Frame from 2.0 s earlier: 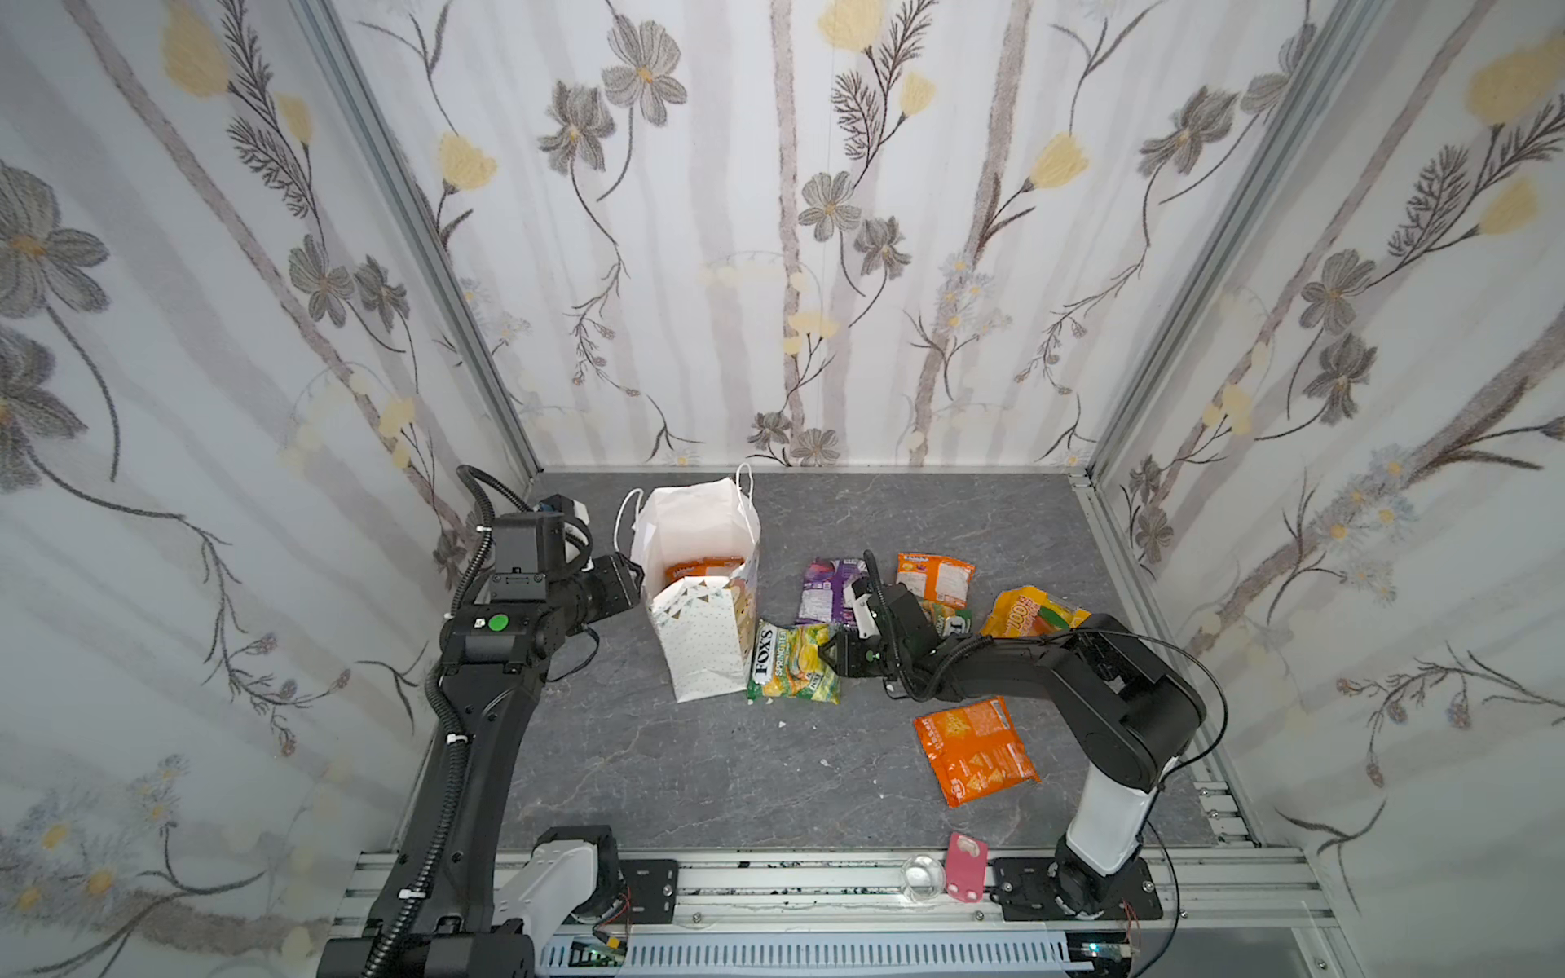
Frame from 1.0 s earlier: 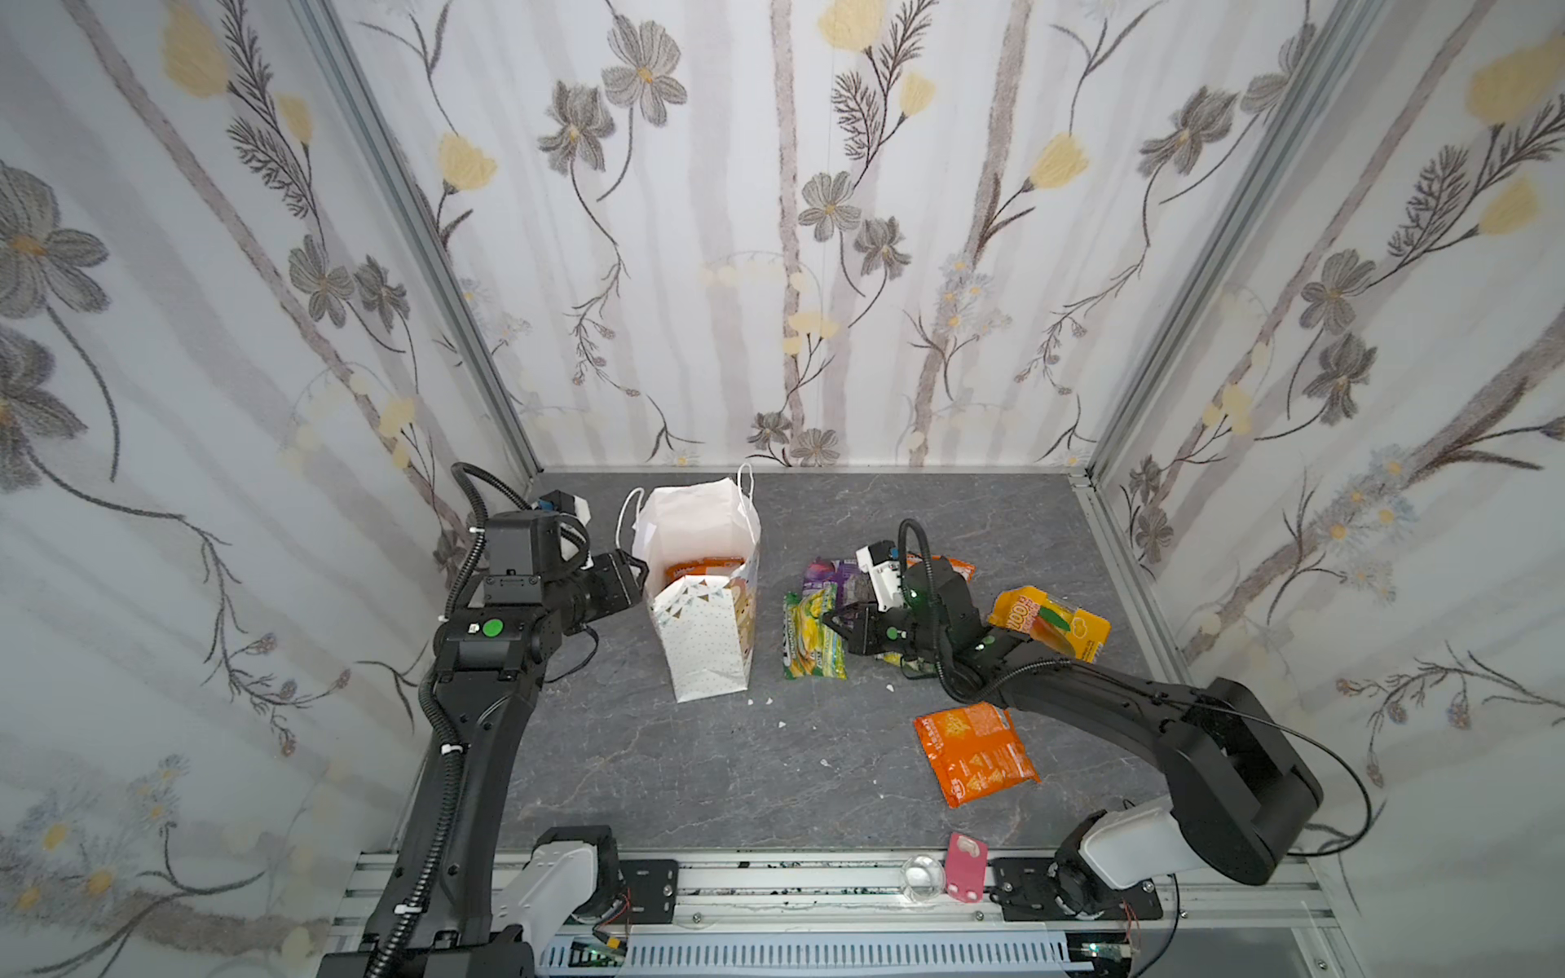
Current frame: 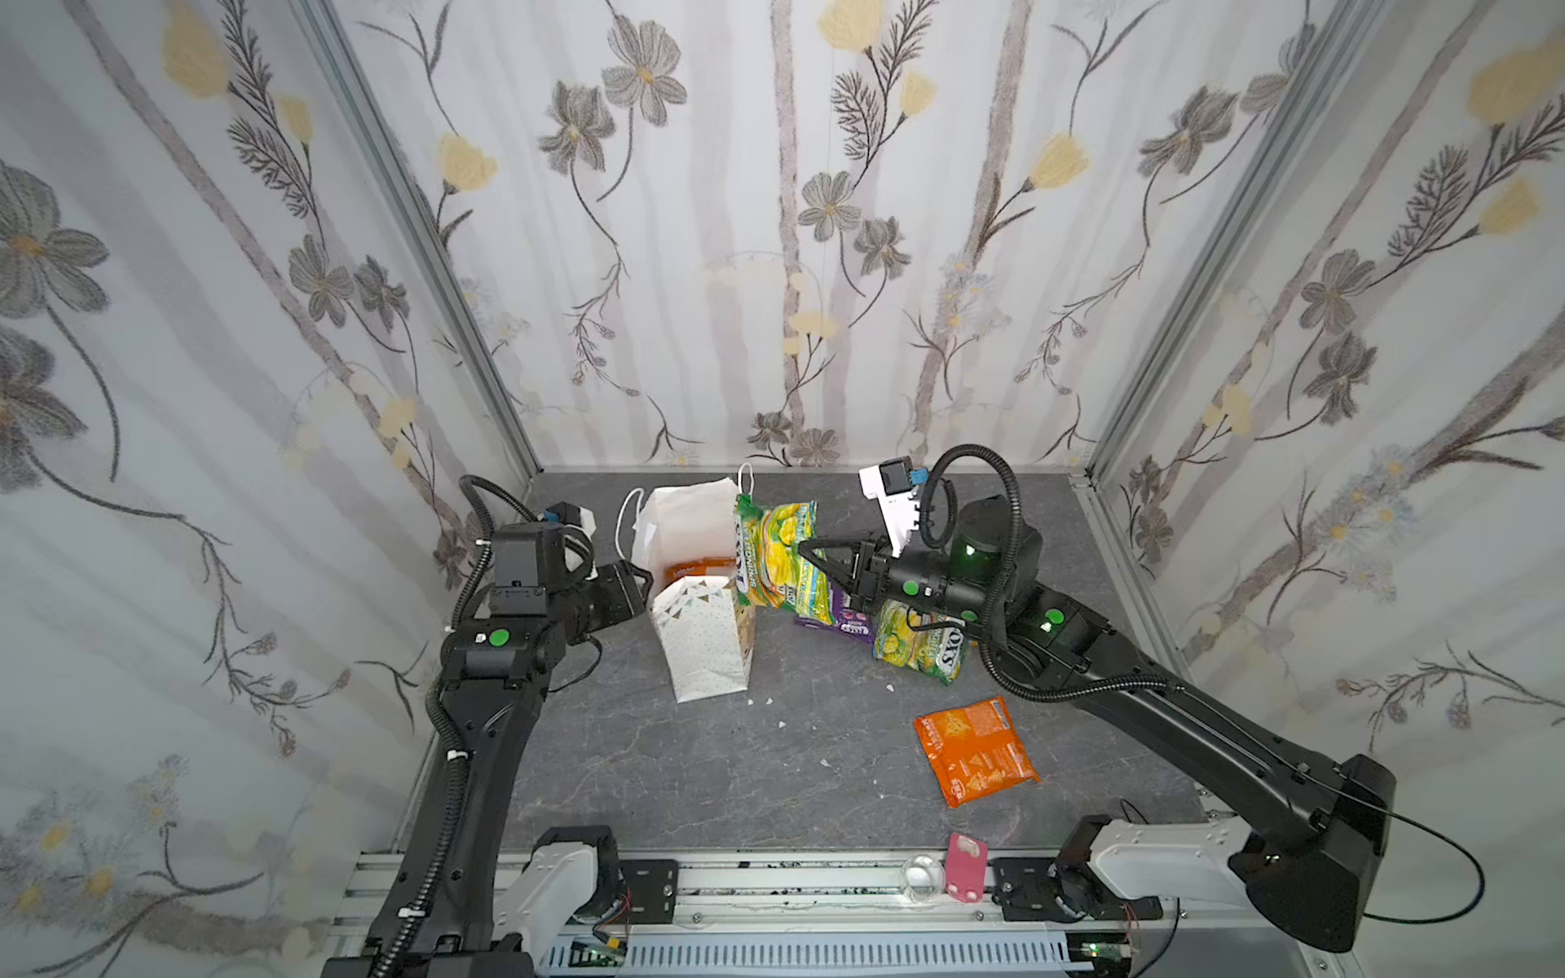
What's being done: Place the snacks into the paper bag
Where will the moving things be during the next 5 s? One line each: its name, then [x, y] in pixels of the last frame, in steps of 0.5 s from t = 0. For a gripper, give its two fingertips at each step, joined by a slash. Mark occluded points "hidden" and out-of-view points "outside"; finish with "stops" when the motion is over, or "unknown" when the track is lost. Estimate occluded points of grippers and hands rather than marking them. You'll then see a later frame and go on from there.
yellow-green candy packet: [778, 555] [747, 544] [716, 533] [704, 524] [699, 527] [694, 543] hidden hidden hidden hidden hidden
robot's right gripper: [800, 548]/[801, 547] [754, 524]/[755, 523] [718, 506]/[718, 505] [712, 510]/[713, 509] [707, 505]/[708, 505] [695, 520]/[696, 520] [685, 522]/[701, 518] [723, 516]/[749, 505] [846, 605]/[894, 598] [913, 723]/[973, 721] [934, 757]/[995, 764]

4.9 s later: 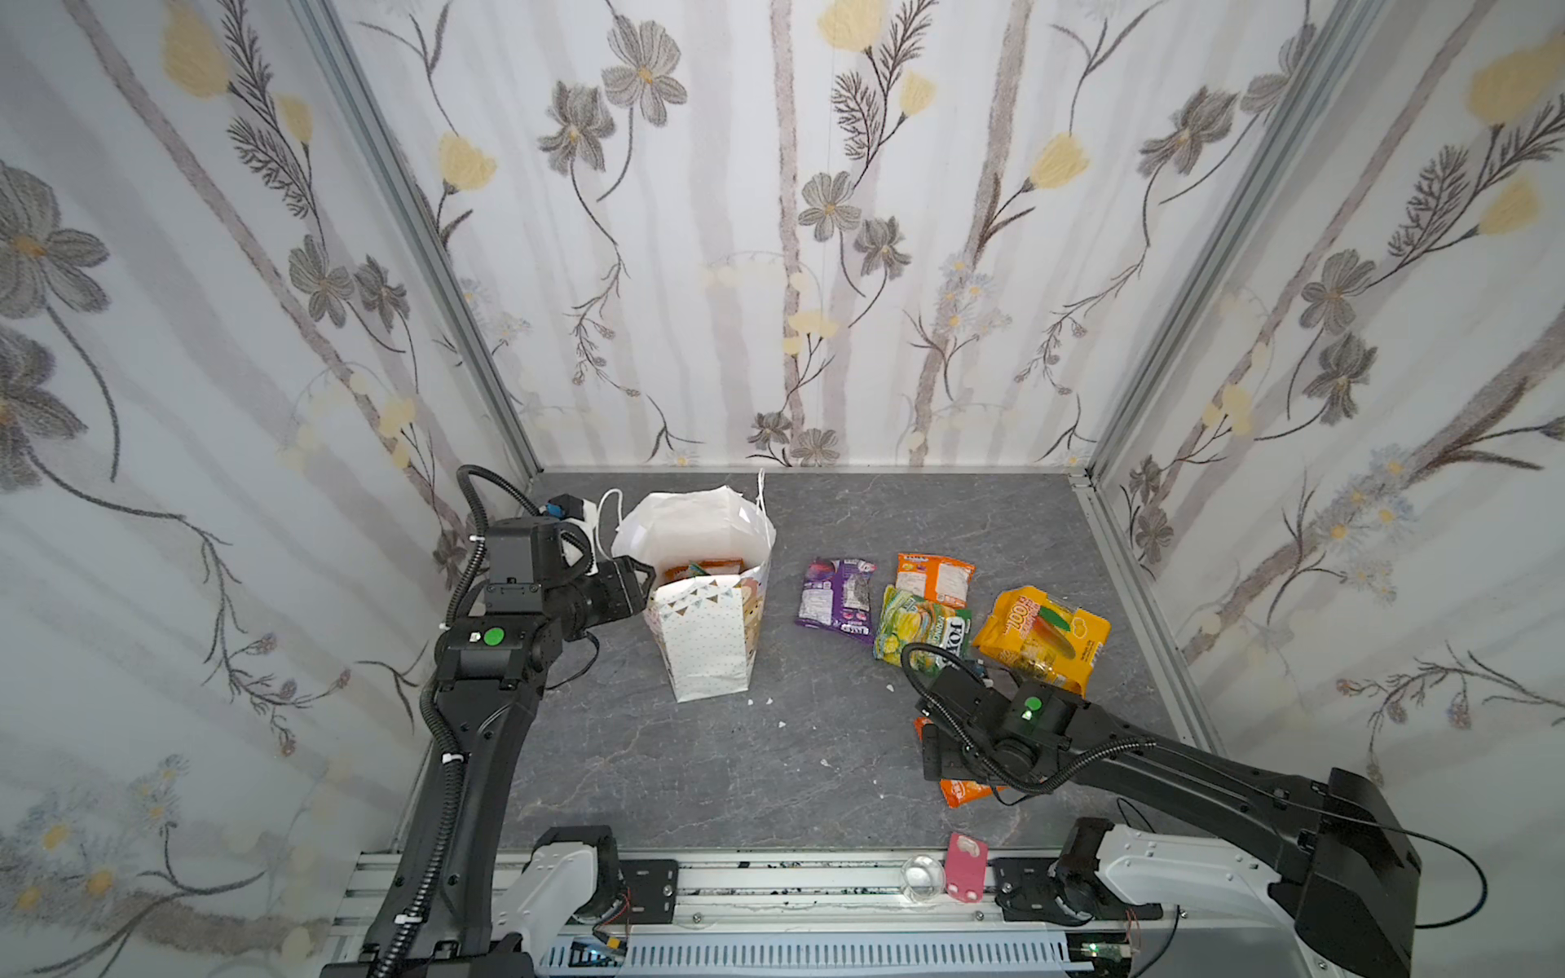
large orange snack packet: [973, 751] [965, 750] [917, 743] [860, 736] [859, 736] [858, 736] [856, 730] [852, 703] [841, 663] [824, 626] [801, 600]
robot's right gripper: [932, 759]/[993, 764] [917, 748]/[972, 758] [846, 751]/[893, 751] [824, 696]/[868, 696] [893, 739]/[935, 740] [887, 742]/[922, 743] [890, 743]/[903, 743] [888, 724]/[889, 724] [867, 688]/[867, 688] [851, 657]/[851, 657] [821, 627]/[821, 627]

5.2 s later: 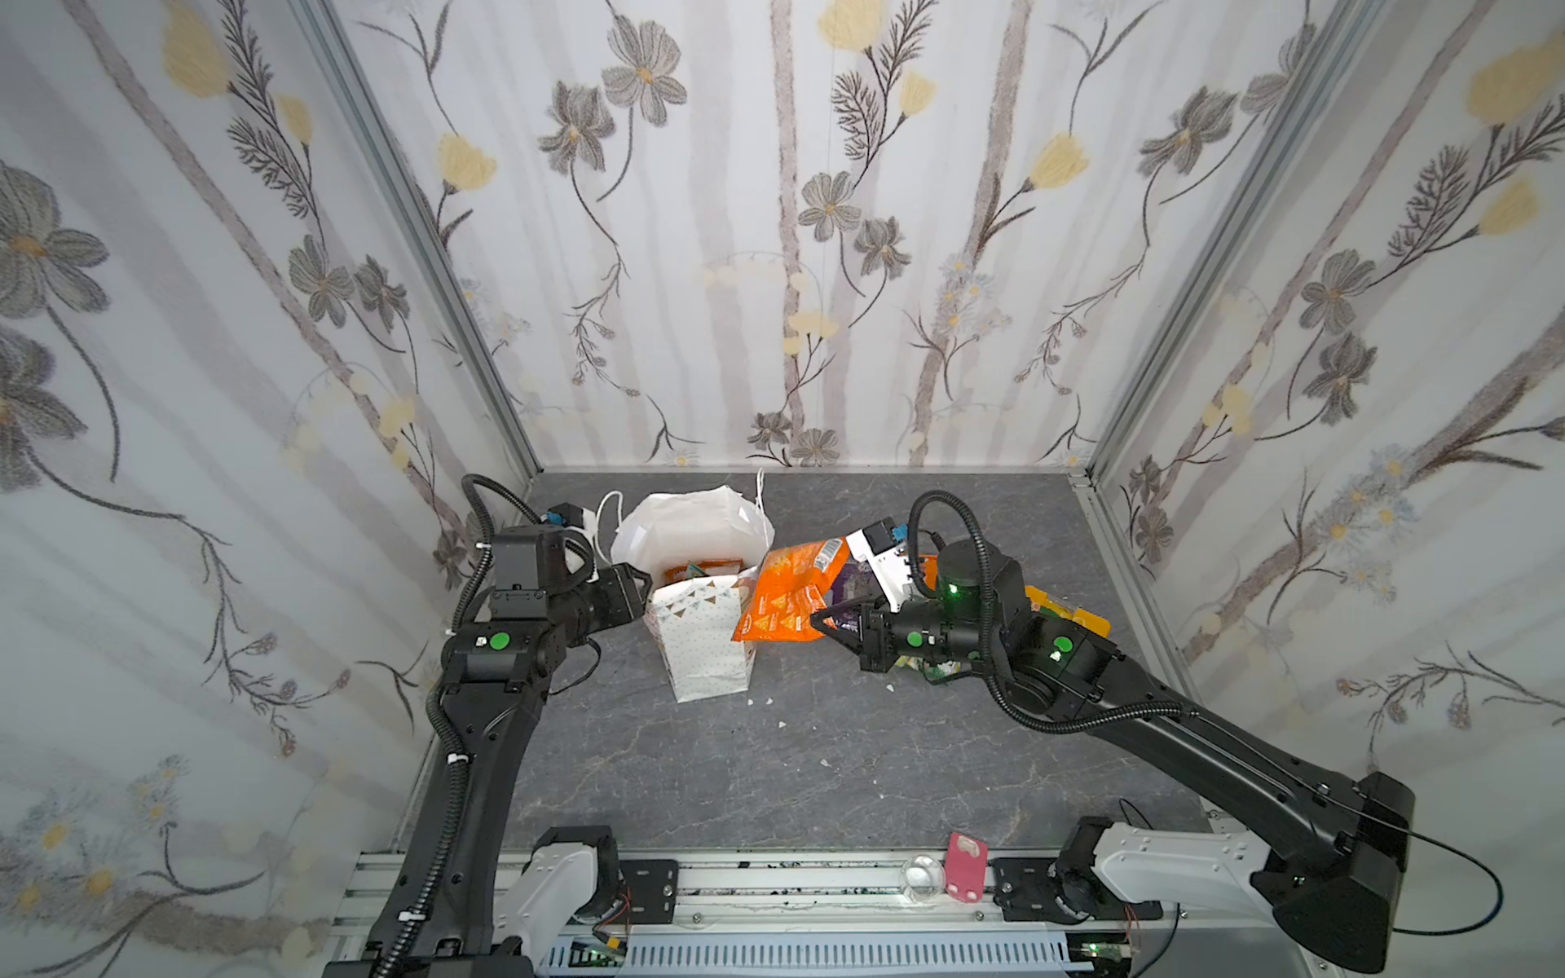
large orange snack packet: [790, 592] [726, 575] [714, 549] [702, 523] [700, 531] [698, 555] [697, 583] stops
robot's right gripper: [811, 622]/[811, 622] [763, 602]/[764, 601] [736, 572]/[737, 571] [714, 541]/[714, 540] [709, 542]/[709, 541] [705, 558]/[705, 558] [701, 558]/[718, 547] [698, 558]/[714, 547] [782, 597]/[802, 581] [840, 651]/[865, 635] [825, 663]/[848, 643]

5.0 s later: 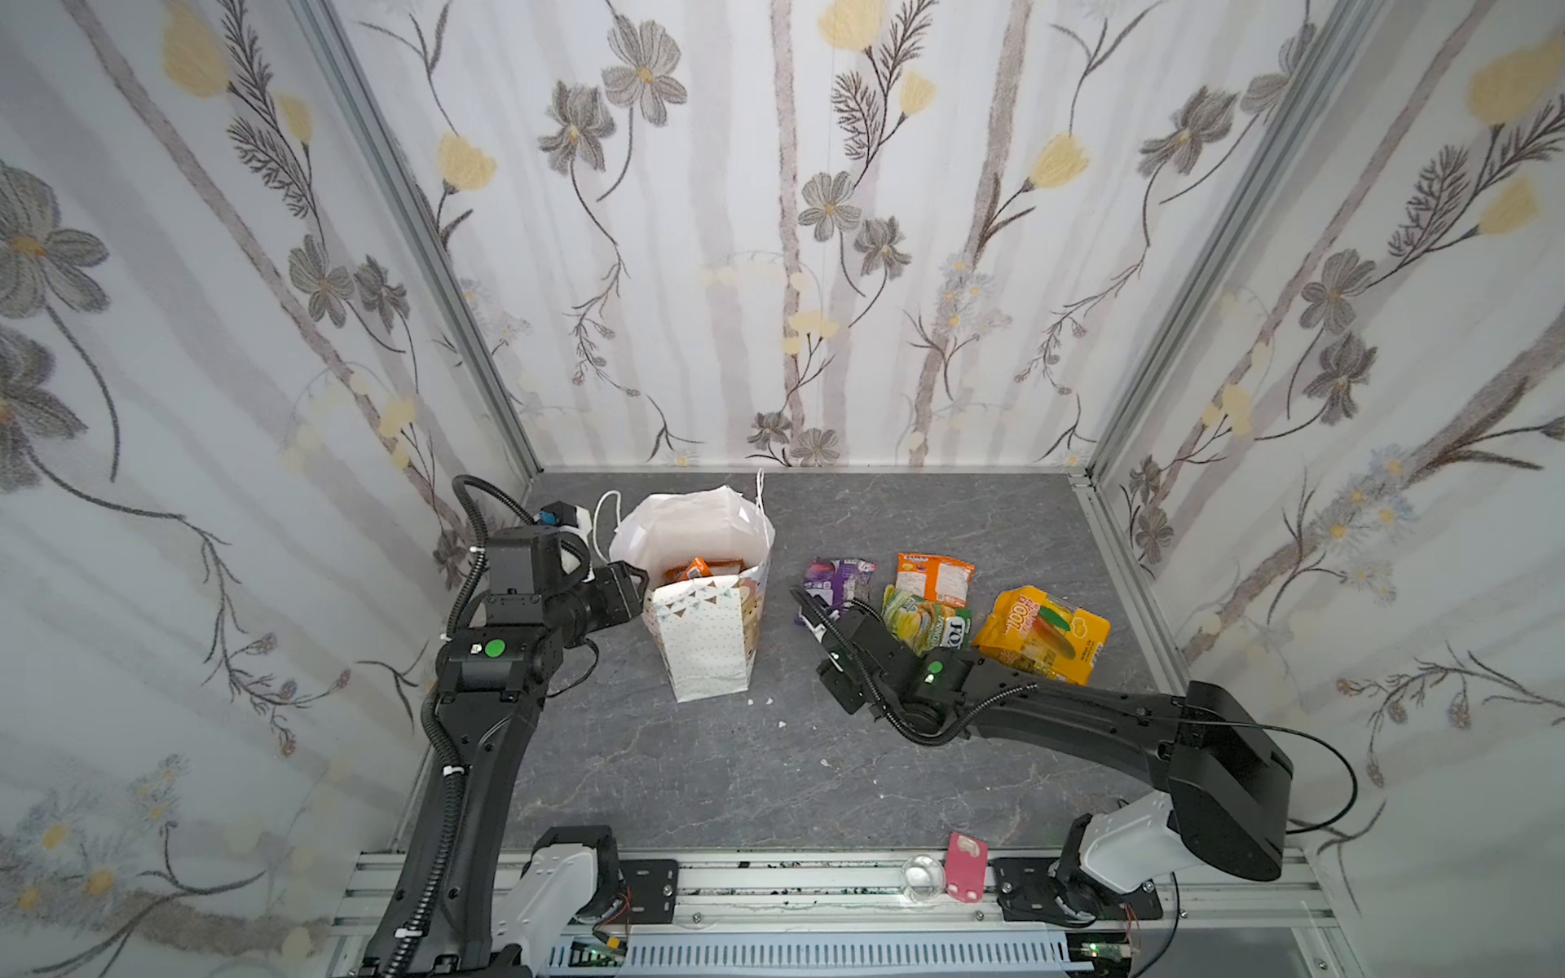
purple snack packet: [836, 594] [836, 594] [836, 594] [836, 594] [836, 594] [835, 597] [831, 601] [822, 609] [800, 634] [795, 653] [795, 653]
robot's right gripper: [825, 663]/[848, 643] [817, 657]/[838, 636] [814, 647]/[835, 628] [811, 637]/[832, 620] [813, 634]/[830, 621] [819, 629]/[820, 629] [824, 617]/[825, 617] [826, 595]/[827, 594] [822, 565]/[822, 564] [828, 615]/[853, 609] [827, 672]/[853, 665]

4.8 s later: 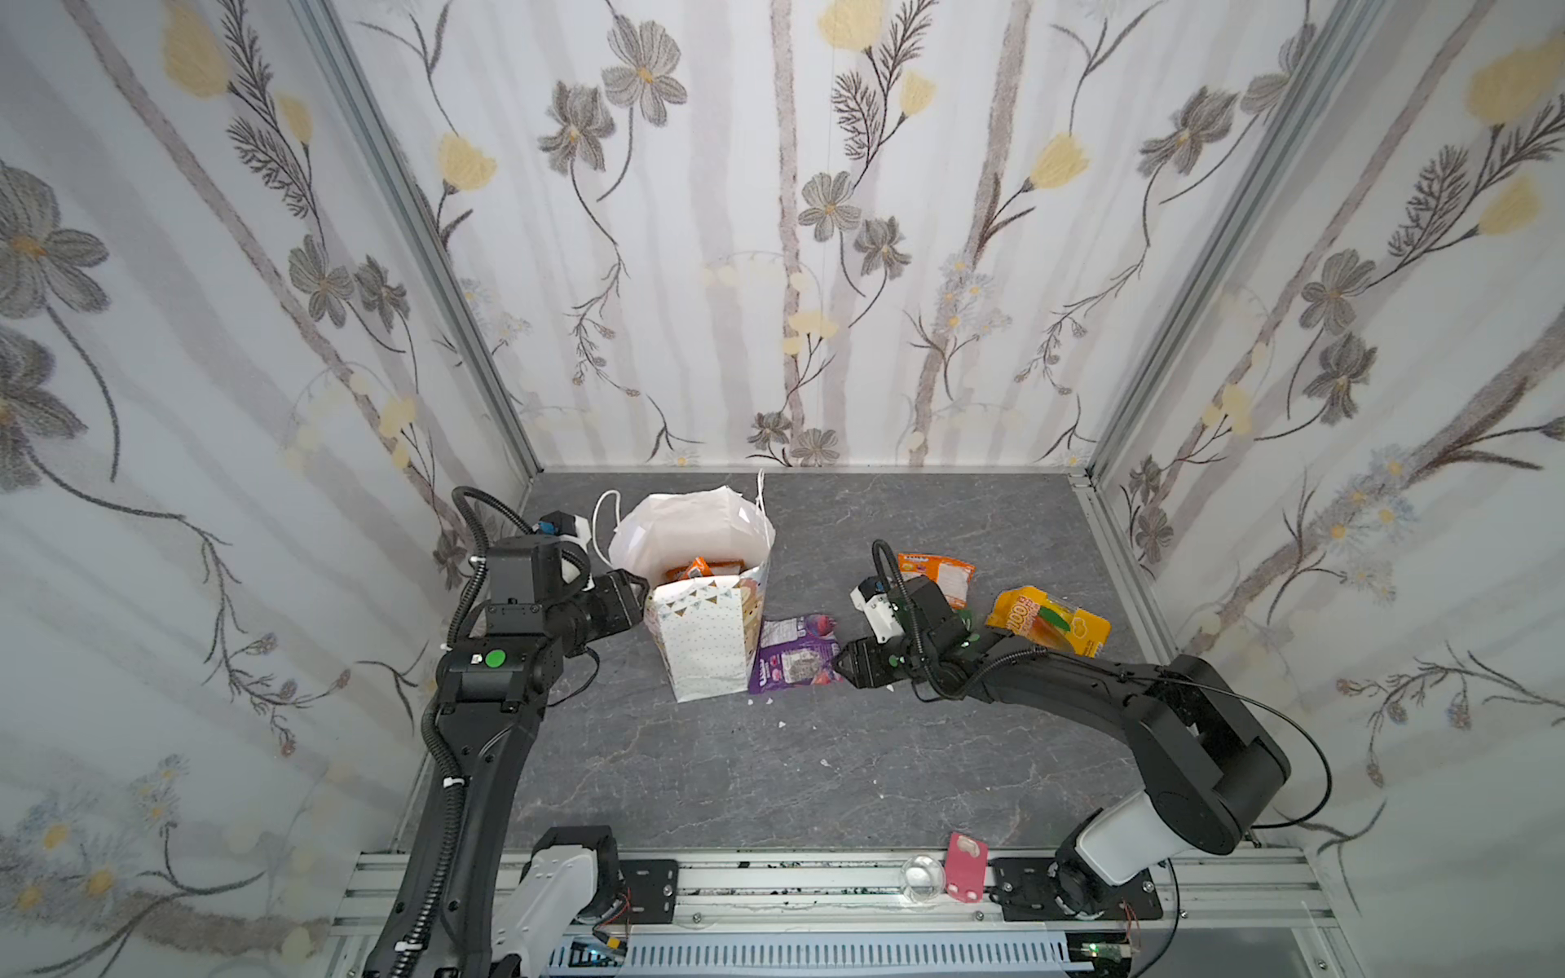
purple snack packet: [795, 653] [795, 653] [802, 648] [809, 643] [824, 644] [814, 625] [800, 608] [783, 589] [760, 569] [734, 554] [708, 539]
robot's right gripper: [833, 666]/[859, 659] [822, 677]/[849, 670] [820, 670]/[831, 667] [827, 663]/[828, 663] [831, 639]/[832, 639] [822, 616]/[823, 616] [817, 607]/[817, 607] [804, 589]/[804, 589] [763, 542]/[764, 541] [720, 513]/[721, 513] [705, 514]/[706, 513]

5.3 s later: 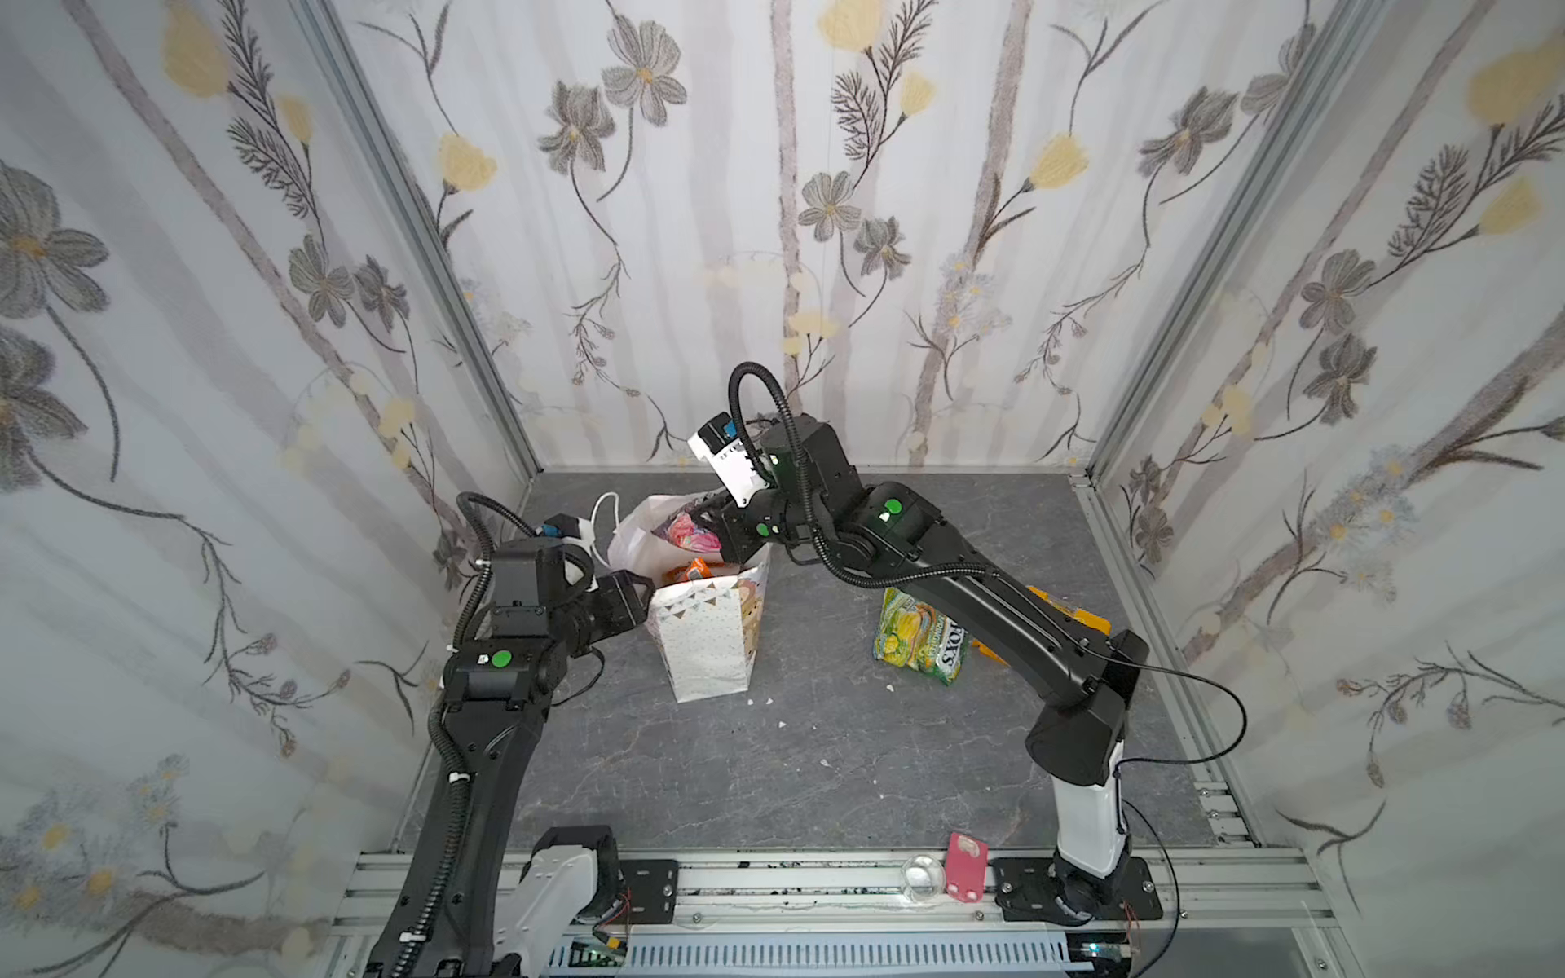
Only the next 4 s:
purple snack packet: [692, 531] [683, 521] [681, 533] [691, 564] stops
robot's right gripper: [693, 514]/[694, 514] [688, 513]/[689, 512] [681, 522]/[681, 522] [672, 540]/[686, 527] [670, 530]/[685, 515] [721, 542]/[739, 526] [833, 558]/[860, 549] [899, 591]/[948, 592] [896, 609]/[942, 608]

